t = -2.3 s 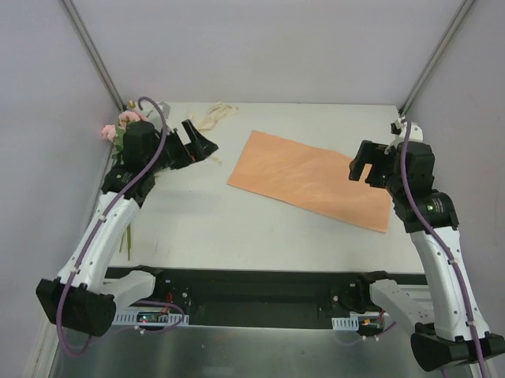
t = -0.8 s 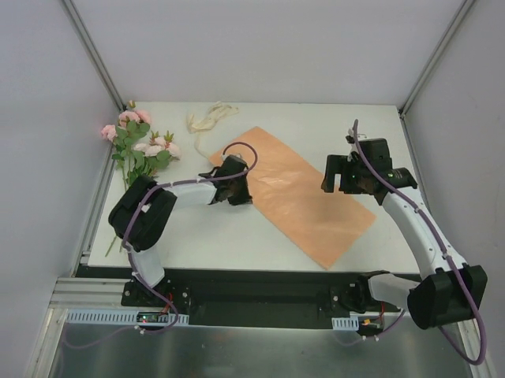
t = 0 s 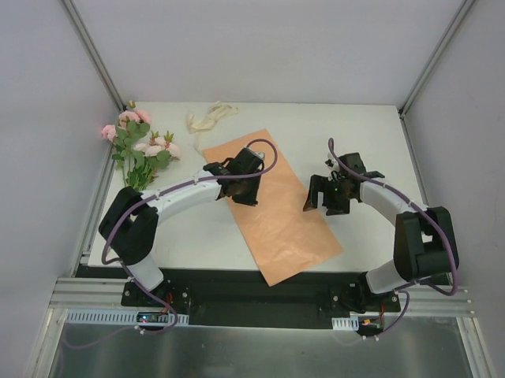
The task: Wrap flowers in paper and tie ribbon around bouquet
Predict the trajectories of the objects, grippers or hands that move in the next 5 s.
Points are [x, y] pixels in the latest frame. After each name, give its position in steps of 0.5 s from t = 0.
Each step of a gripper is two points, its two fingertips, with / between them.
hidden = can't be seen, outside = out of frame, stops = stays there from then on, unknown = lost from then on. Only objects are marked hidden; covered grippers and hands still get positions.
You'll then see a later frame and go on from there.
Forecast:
orange and tan wrapping paper: [272, 206] [272, 206] [274, 207] [277, 209] [279, 210] [280, 212] [281, 213] [281, 213] [286, 210] [305, 199] [317, 191]
robot's left gripper: [254, 203]/[254, 203] [259, 219]/[259, 219] [260, 218]/[260, 218] [260, 218]/[260, 218] [261, 218]/[261, 218] [261, 218]/[261, 218] [262, 218]/[262, 218] [263, 218]/[263, 218] [266, 218]/[266, 218] [287, 209]/[288, 209] [265, 196]/[273, 196]
robot's right gripper: [304, 209]/[326, 213] [298, 208]/[317, 211] [294, 210]/[310, 214] [298, 214]/[314, 218] [299, 222]/[318, 224] [297, 223]/[316, 225] [297, 225]/[317, 227] [293, 219]/[308, 223] [300, 214]/[308, 218] [313, 203]/[314, 203] [327, 178]/[327, 178]

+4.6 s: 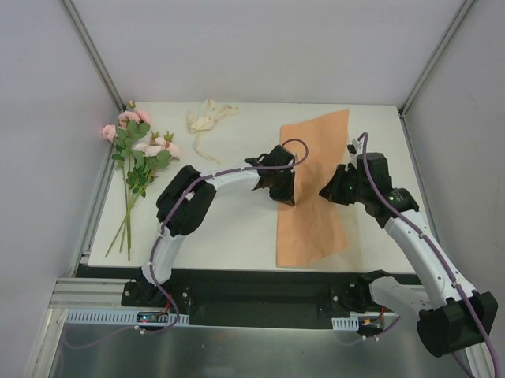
orange and tan wrapping paper: [317, 193] [317, 190] [309, 189] [290, 188] [286, 188] [302, 180] [308, 180] [308, 182] stops
robot's left gripper: [293, 204]/[294, 204] [243, 200]/[254, 200] [204, 201]/[218, 200] [200, 190]/[216, 188] [247, 209]/[247, 209] [285, 212]/[287, 212] [301, 215]/[309, 214] [290, 214]/[297, 212] [297, 214]/[307, 212] [175, 170]/[193, 162] [132, 180]/[146, 169]
robot's right gripper: [321, 193]/[321, 193] [310, 174]/[311, 174] [237, 176]/[246, 174] [216, 176]/[238, 175] [302, 226]/[326, 233] [337, 191]/[356, 203] [334, 182]/[356, 191] [336, 196]/[357, 207] [345, 191]/[367, 202] [287, 196]/[308, 198] [304, 211]/[324, 218]

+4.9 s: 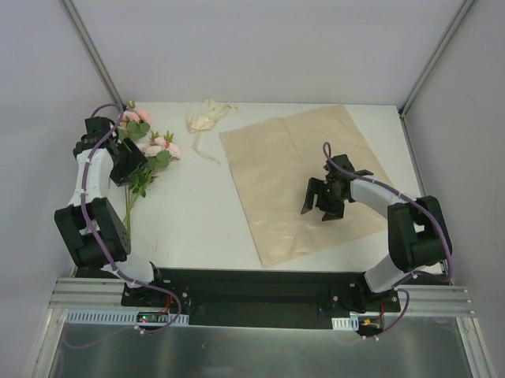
long-stemmed pink flower: [131, 156] [131, 156] [131, 156] [130, 155] [122, 143] [118, 110] [199, 122] [274, 155] [289, 157] [295, 155] [325, 138]
robot's left gripper: [134, 180]/[149, 168] [126, 180]/[131, 177] [124, 173]/[129, 172] [129, 172]/[130, 171] [121, 162]/[122, 162] [110, 138]/[111, 138] [201, 141]/[201, 141] [264, 189]/[264, 189] [277, 189]/[277, 189] [281, 189]/[282, 189] [271, 184]/[283, 186]
robot's right gripper: [302, 213]/[322, 219] [307, 204]/[327, 210] [304, 205]/[324, 210] [304, 204]/[324, 210] [302, 205]/[322, 210] [302, 205]/[322, 210] [283, 206]/[300, 205] [260, 224]/[269, 221] [264, 220]/[271, 219] [266, 214]/[274, 213] [289, 209]/[289, 209]

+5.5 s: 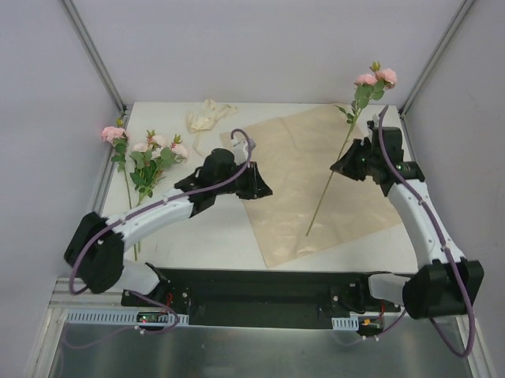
long-stemmed pink flower: [356, 120] [345, 124] [337, 132] [335, 131] [332, 130] [330, 128] [331, 133] stops
robot's left gripper: [270, 191]/[272, 191] [277, 225]/[277, 225] [283, 239]/[283, 239] [284, 242]/[284, 242] [285, 243]/[285, 243] [285, 243]/[285, 243] [276, 232]/[284, 231] [152, 185]/[168, 178] [109, 174]/[122, 167] [124, 186]/[128, 184] [115, 178]/[115, 178]
robot's right gripper: [332, 168]/[332, 168] [327, 158]/[327, 158] [322, 167]/[322, 167] [319, 165]/[319, 165] [314, 163]/[314, 163] [313, 162]/[314, 162] [316, 153]/[330, 157] [285, 197]/[300, 199] [280, 194]/[294, 195] [277, 193]/[291, 194] [277, 197]/[290, 198]

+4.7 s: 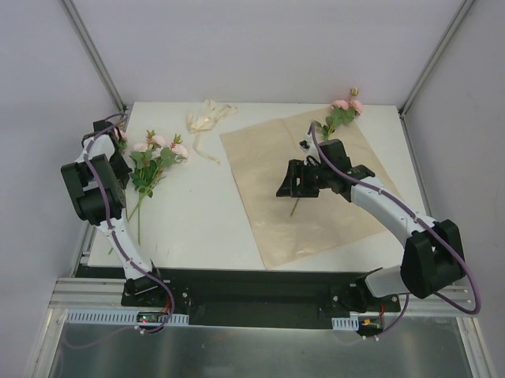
long-stemmed pink flower: [120, 165] [120, 167] [120, 167] [120, 167] [114, 163] [137, 159] [234, 163] [253, 147] [312, 119] [325, 125] [321, 131]
robot's left gripper: [123, 187]/[124, 187] [111, 160]/[111, 160] [108, 167]/[127, 157] [113, 186]/[125, 180] [121, 191]/[122, 191] [123, 135]/[123, 134] [246, 189]/[246, 189] [250, 182]/[251, 182] [203, 172]/[223, 175] [207, 191]/[226, 193] [203, 194]/[223, 192]
robot's right gripper: [277, 194]/[290, 195] [278, 198]/[291, 199] [277, 195]/[290, 196] [277, 193]/[290, 194] [275, 195]/[287, 195] [272, 199]/[285, 199] [247, 208]/[259, 204] [239, 209]/[239, 209] [303, 162]/[303, 162] [304, 165]/[304, 165] [301, 166]/[303, 166]

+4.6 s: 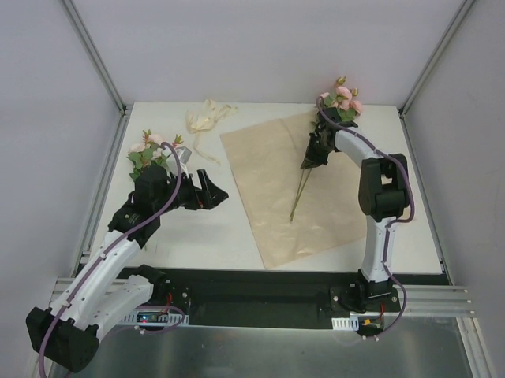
pale pink flower: [144, 170] [144, 170] [144, 170] [144, 170] [138, 171] [129, 132] [183, 116] [283, 129] [350, 133] [333, 140] [325, 143]
robot's left gripper: [209, 192]/[227, 194] [190, 193]/[212, 188] [132, 200]/[147, 194] [140, 202]/[145, 201] [143, 214]/[145, 213] [124, 178]/[125, 177] [230, 190]/[230, 190] [249, 189]/[253, 188] [237, 188]/[246, 190] [235, 194]/[244, 195] [213, 190]/[224, 191]
robot's right gripper: [304, 167]/[304, 167] [299, 163]/[304, 165] [294, 169]/[307, 171] [281, 184]/[292, 185] [279, 179]/[290, 181] [280, 184]/[290, 185] [239, 212]/[250, 206] [250, 212]/[250, 212] [318, 193]/[318, 193] [302, 202]/[302, 202] [298, 200]/[300, 201]

